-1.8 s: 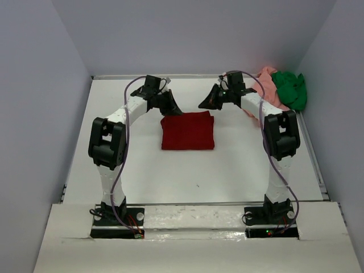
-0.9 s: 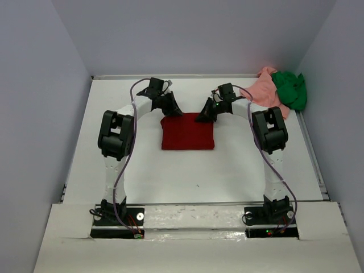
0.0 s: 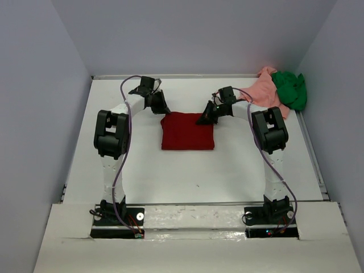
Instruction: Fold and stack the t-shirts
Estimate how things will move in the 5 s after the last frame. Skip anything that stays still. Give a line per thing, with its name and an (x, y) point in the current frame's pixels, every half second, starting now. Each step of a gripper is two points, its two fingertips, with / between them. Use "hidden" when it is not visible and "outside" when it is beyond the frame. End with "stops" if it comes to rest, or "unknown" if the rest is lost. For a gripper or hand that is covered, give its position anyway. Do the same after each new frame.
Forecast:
folded red t-shirt: (188, 131) (188, 131) (188, 131) (188, 131) (188, 131) (189, 131) (189, 130) (187, 126) (176, 114) (146, 101) (129, 98)
robot's left gripper: (170, 112)/(170, 112) (161, 114)/(161, 114) (157, 112)/(162, 110) (156, 127)/(162, 124) (159, 127)/(165, 123) (161, 126)/(167, 122) (168, 129)/(172, 127) (167, 123)/(167, 123) (160, 112)/(160, 112) (126, 98)/(126, 98) (109, 98)/(109, 98)
robot's right gripper: (197, 124)/(197, 124) (197, 124)/(197, 124) (194, 115)/(199, 119) (198, 99)/(203, 103) (205, 108)/(210, 112) (205, 110)/(211, 114) (205, 110)/(211, 114) (206, 111)/(211, 114) (211, 116)/(218, 119) (212, 117)/(219, 120) (214, 118)/(220, 122)

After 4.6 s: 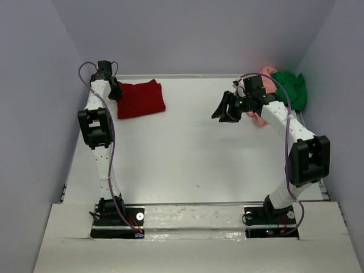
folded red t-shirt: (140, 100) (126, 97) (123, 96) (119, 95) (116, 94) (115, 94) (115, 94) (113, 93) (110, 92) (109, 91) (105, 92)
robot's left gripper: (121, 98)/(121, 98) (107, 95)/(107, 95) (97, 90)/(98, 90) (89, 87)/(99, 82) (111, 79)/(115, 77) (143, 103)/(146, 102) (148, 106)/(148, 106) (142, 104)/(142, 104) (131, 102)/(131, 102) (131, 99)/(131, 99) (119, 100)/(132, 93)

